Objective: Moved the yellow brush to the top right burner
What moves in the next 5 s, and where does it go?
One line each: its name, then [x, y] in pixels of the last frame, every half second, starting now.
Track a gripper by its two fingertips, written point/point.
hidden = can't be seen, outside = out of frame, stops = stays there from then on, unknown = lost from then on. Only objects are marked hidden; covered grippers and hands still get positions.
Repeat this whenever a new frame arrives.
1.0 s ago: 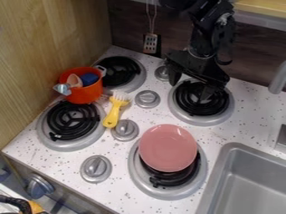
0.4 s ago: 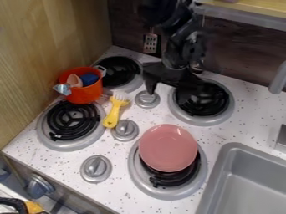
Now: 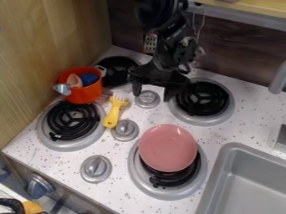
yellow brush: [116, 109] [116, 109] [116, 109] [116, 109] [116, 109] [117, 108] [119, 109] [124, 106] [126, 105] [136, 102] [154, 97]
black robot gripper: [136, 96]/[166, 101] [126, 98]/[153, 97] [115, 101]/[141, 99] [106, 105]/[132, 101] [106, 109]/[133, 105] [109, 111]/[135, 107] [111, 113]/[137, 109] [119, 111]/[134, 109] [121, 109]/[129, 109] [131, 106]/[138, 107] [149, 99]/[156, 101]

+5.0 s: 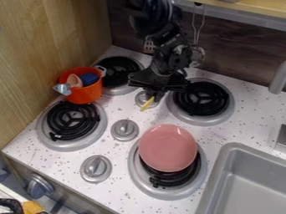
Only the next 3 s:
yellow brush: [154, 97] [175, 99] [197, 101] [198, 103] stops
black robot gripper: [149, 99]/[156, 101] [173, 101]/[180, 104] [197, 103]/[203, 106] [198, 101]/[206, 103] [189, 99]/[217, 105] [180, 97]/[212, 105] [165, 92]/[197, 101]

